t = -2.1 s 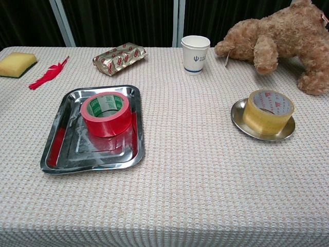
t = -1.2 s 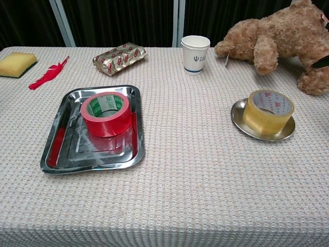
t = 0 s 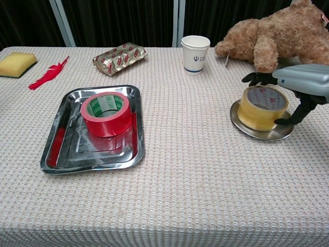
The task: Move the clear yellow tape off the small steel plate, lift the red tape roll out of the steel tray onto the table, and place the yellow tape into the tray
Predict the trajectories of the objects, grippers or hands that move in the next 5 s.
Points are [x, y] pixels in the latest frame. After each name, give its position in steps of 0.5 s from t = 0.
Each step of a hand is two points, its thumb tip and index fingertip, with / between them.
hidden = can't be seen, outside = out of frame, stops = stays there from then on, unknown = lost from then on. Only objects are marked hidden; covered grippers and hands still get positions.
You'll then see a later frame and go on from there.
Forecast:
clear yellow tape roll: [263, 108] [231, 75] [186, 79] [175, 90] [176, 93] stops
red tape roll: [106, 114] [106, 114] [106, 114] [106, 114] [106, 114] [106, 114] [106, 114] [106, 114] [108, 116] [119, 110] [161, 110]
left robot hand: outside outside outside outside outside [48, 129]/[81, 64] [75, 129]/[110, 73] [88, 132]/[125, 83] [93, 133]/[127, 91] [105, 127]/[138, 86] [146, 130]/[183, 84]
right robot hand: [275, 122]/[242, 81] [243, 89]/[209, 46] [197, 91]/[165, 54] [187, 95]/[154, 55] [190, 90]/[156, 41] outside outside outside outside outside outside

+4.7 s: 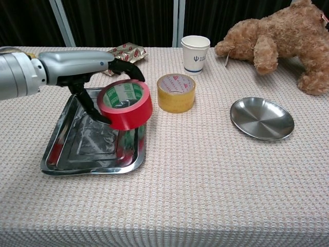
clear yellow tape roll: [176, 93] [176, 93] [176, 93] [176, 93] [176, 93] [176, 93] [176, 94] [156, 82] [120, 104] [112, 111] [112, 111]
red tape roll: [125, 104] [186, 114] [191, 130] [195, 143] stops
left robot hand: [111, 123]/[144, 81] [169, 134]/[209, 87] [172, 144]/[214, 92] [171, 140]/[211, 85] [160, 98]/[188, 49] [169, 109]/[194, 70] [171, 110]/[193, 78] [152, 98]/[174, 64] [116, 122]/[141, 87] [58, 118]/[82, 66] outside

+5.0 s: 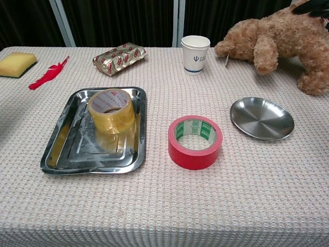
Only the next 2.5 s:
red tape roll: [195, 143] [195, 143] [195, 143] [204, 133] [236, 103] [273, 111]
right robot hand: [328, 46]/[293, 12] [265, 115]/[220, 66] [218, 161]/[168, 104] [216, 153]/[171, 96] [247, 124]/[208, 62] [282, 130]/[250, 72]

